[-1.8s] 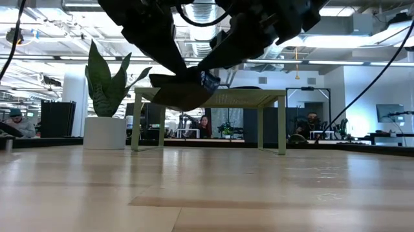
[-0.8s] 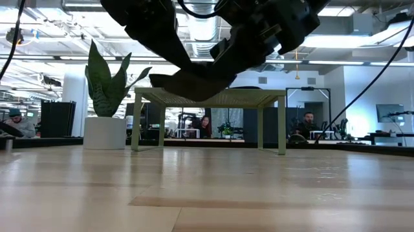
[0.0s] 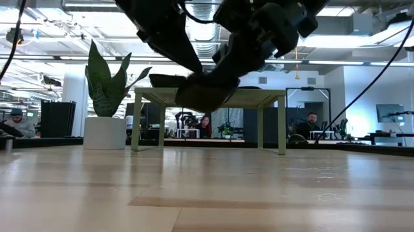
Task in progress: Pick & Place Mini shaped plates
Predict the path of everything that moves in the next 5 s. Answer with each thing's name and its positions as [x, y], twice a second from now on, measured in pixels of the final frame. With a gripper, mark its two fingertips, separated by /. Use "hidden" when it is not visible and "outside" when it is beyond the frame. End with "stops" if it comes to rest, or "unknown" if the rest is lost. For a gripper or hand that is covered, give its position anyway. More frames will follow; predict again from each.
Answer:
small dark shaped plate: [207, 91] [217, 86] [248, 38] [248, 56] [243, 69] [243, 84] [240, 84] [239, 86] [238, 87] stops
robot's left gripper: [199, 70]/[201, 69] [196, 57]/[199, 56] [195, 56]/[198, 55] [196, 56]/[199, 55] [195, 57]/[198, 56] [195, 57]/[198, 56] [195, 57]/[198, 56] [195, 57]/[198, 56] [195, 58]/[198, 56] [195, 57]/[198, 56] [149, 21]/[150, 17]
robot's right gripper: [206, 83]/[206, 83] [214, 77]/[214, 77] [250, 28]/[250, 28] [245, 55]/[245, 55] [246, 66]/[245, 66] [244, 86]/[243, 86] [243, 83]/[240, 81] [251, 76]/[250, 75] [256, 85]/[256, 85] [262, 71]/[262, 71] [304, 15]/[304, 15]

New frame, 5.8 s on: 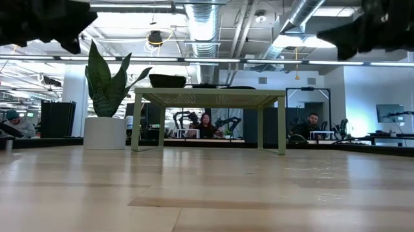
robot's left gripper: [96, 13]/[89, 6] [96, 15]/[90, 8] [97, 15]/[90, 8] [100, 23]/[93, 17] [103, 35]/[97, 30] [105, 43]/[98, 39] stops
robot's right gripper: [317, 33]/[317, 33] [322, 51]/[322, 51] [323, 58]/[323, 59] stops

